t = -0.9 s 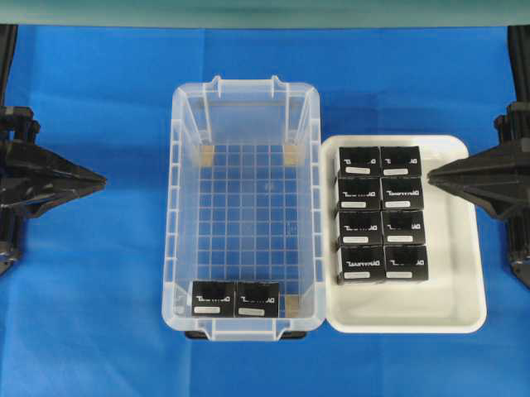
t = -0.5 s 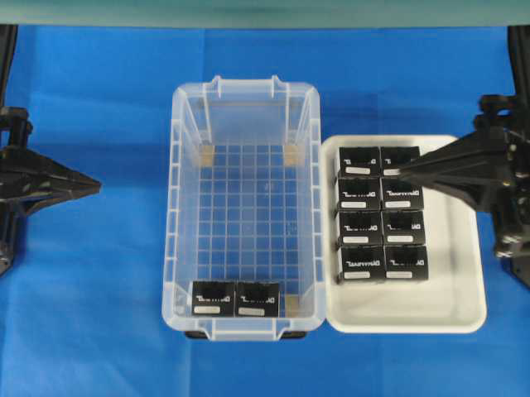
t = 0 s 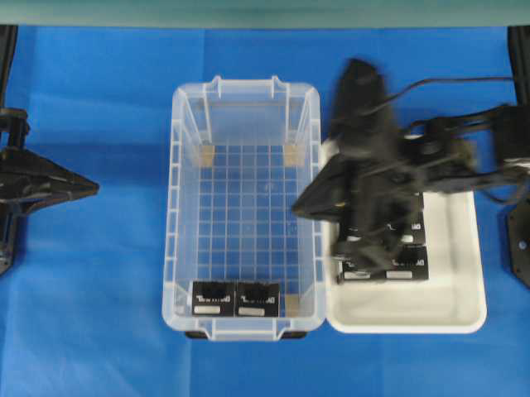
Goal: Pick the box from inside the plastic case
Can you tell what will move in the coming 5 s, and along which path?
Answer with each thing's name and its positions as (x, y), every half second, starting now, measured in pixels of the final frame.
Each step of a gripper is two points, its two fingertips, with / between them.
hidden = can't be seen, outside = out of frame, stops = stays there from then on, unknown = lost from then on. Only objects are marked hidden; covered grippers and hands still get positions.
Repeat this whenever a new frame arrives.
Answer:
small black box with white label: (258, 299) (258, 299) (258, 299) (258, 299) (258, 299) (258, 299) (258, 299) (258, 299) (257, 288) (257, 274) (256, 274)
robot's left gripper: (84, 175)/(84, 176) (80, 174)/(80, 174) (77, 173)/(77, 173) (70, 173)/(70, 174) (64, 168)/(64, 168) stops
robot's right gripper: (300, 212)/(300, 211) (270, 239)/(271, 237) (255, 265)/(256, 254) (254, 307)/(254, 281) (253, 311)/(250, 264) (248, 319)/(246, 276) (254, 322)/(252, 279) (255, 316)/(252, 271) (253, 294)/(251, 248) stops

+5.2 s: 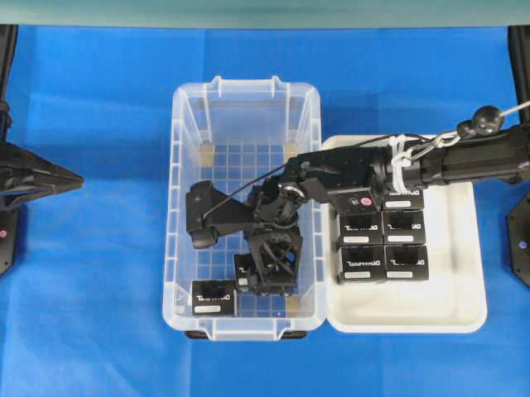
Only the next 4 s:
small black box with white label: (255, 272) (235, 218) (260, 135) (362, 120) (431, 150) (412, 168) (386, 172) stops
robot's right gripper: (256, 292)/(249, 244) (231, 237)/(226, 200) (259, 163)/(256, 120) (363, 153)/(362, 106) (428, 179)/(429, 137) (407, 191)/(408, 153) (379, 195)/(379, 158) stops

